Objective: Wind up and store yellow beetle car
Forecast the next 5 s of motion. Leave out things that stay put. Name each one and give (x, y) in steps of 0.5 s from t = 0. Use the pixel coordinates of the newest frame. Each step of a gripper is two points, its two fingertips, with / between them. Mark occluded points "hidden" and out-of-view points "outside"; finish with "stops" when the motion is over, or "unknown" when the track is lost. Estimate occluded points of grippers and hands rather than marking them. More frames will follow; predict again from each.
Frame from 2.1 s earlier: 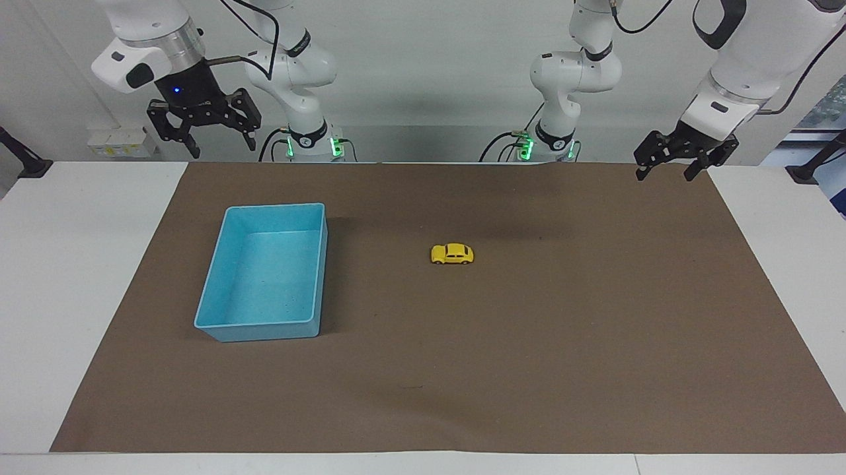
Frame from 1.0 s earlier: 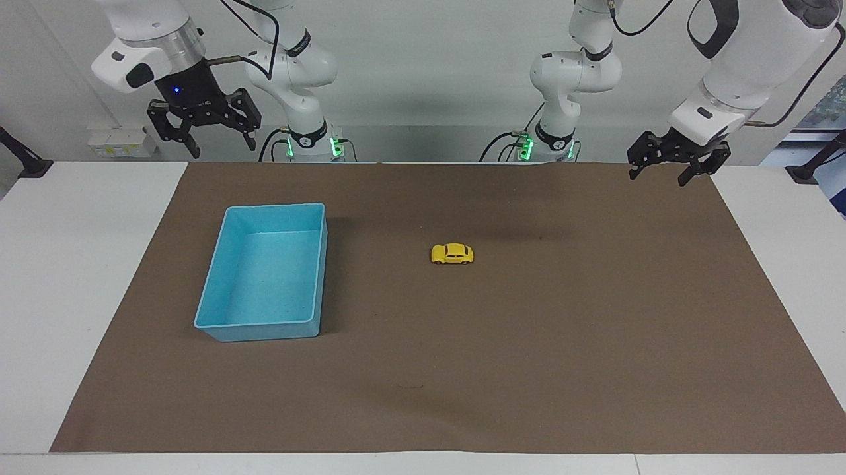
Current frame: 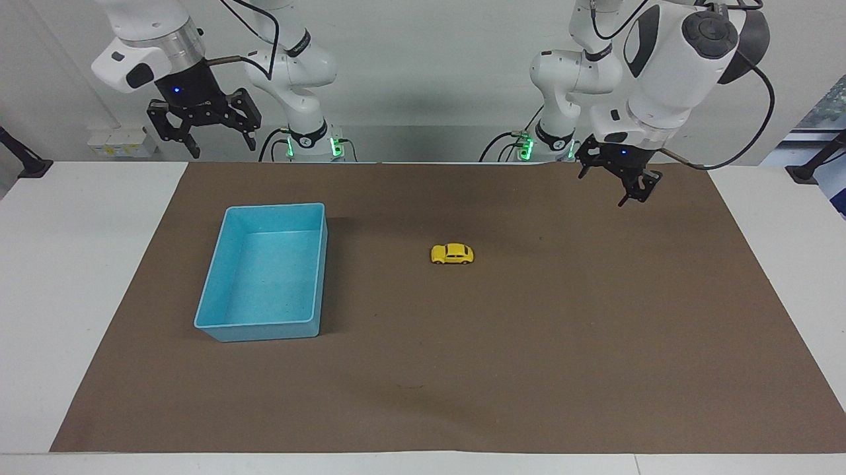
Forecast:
robot's left gripper: (583, 177)/(620, 202) (557, 188)/(586, 217) (510, 213)/(526, 244) (468, 233)/(476, 262) (448, 246)/(456, 273) (447, 243)/(454, 268) (448, 248)/(452, 261) (452, 243)/(460, 269) (451, 242)/(460, 270) (455, 247)/(459, 260) (460, 248)/(464, 260)

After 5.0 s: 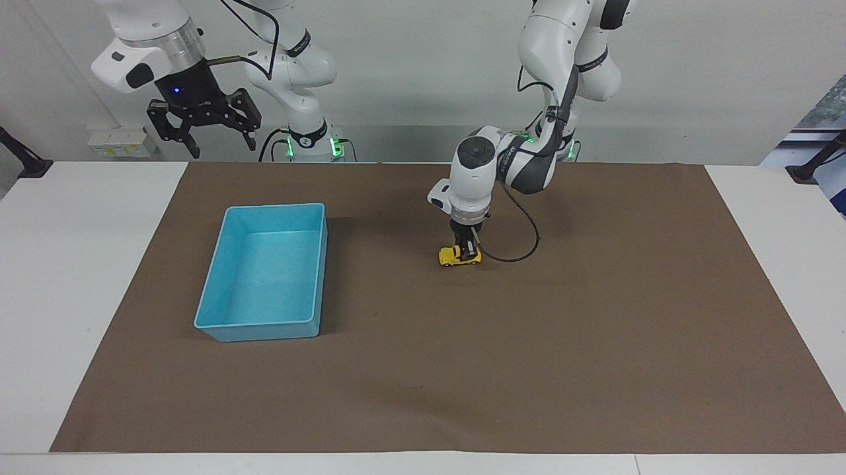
yellow beetle toy car: (460, 256) (476, 256) (500, 257) (518, 258) (501, 259) (397, 263) (356, 267) (348, 267) stops
robot's left gripper: (459, 248)/(463, 260) (477, 248)/(480, 261) (501, 249)/(505, 262) (524, 251)/(528, 264) (534, 240)/(544, 268) (553, 244)/(577, 274) (581, 242)/(623, 259) (629, 227)/(676, 232) (654, 201)/(698, 202) (650, 194)/(694, 196) (660, 187)/(705, 187)
robot's right gripper: (201, 154)/(252, 147) (201, 154)/(252, 147) (201, 154)/(252, 147) (199, 154)/(250, 148) (198, 154)/(250, 148) (195, 154)/(247, 148) (206, 154)/(256, 143) (260, 151)/(300, 127) (300, 184)/(320, 153) (348, 213)/(358, 183) (352, 238)/(355, 211)

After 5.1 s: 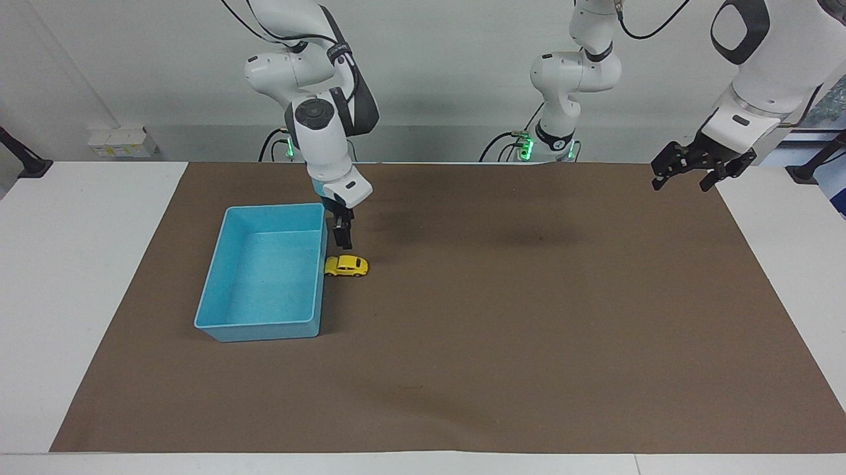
yellow beetle toy car: (346, 267) (346, 266) (348, 265) (350, 252) (322, 243) (284, 249) (278, 256) (282, 262) stops
robot's right gripper: (349, 245)/(351, 218) (345, 271)/(348, 245) (351, 272)/(351, 259) (355, 261)/(356, 247) (322, 252)/(324, 236) (288, 255)/(289, 240) (281, 261)/(282, 247) (285, 268)/(286, 254) (285, 277)/(287, 258) (271, 267)/(278, 235) (263, 236)/(288, 206)

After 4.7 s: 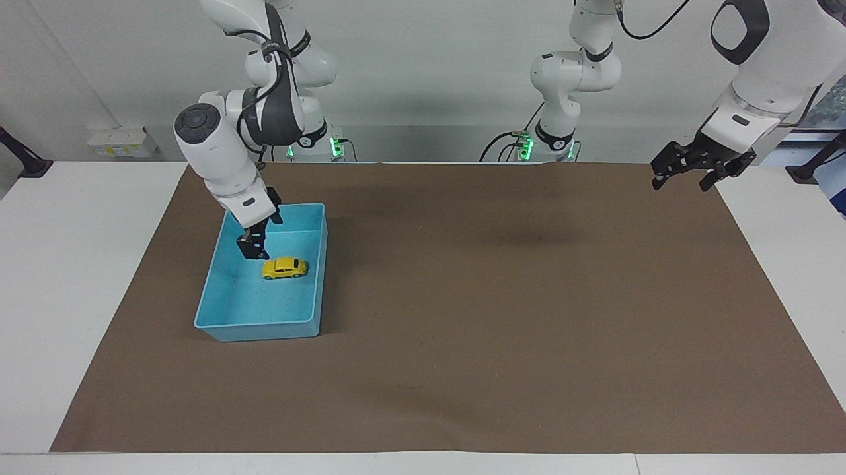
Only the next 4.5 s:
robot's right gripper: (266, 257)/(278, 225) (263, 220)/(295, 194) (243, 205)/(285, 195) (235, 191)/(279, 187) (224, 196)/(270, 193) (222, 194)/(268, 191) stops

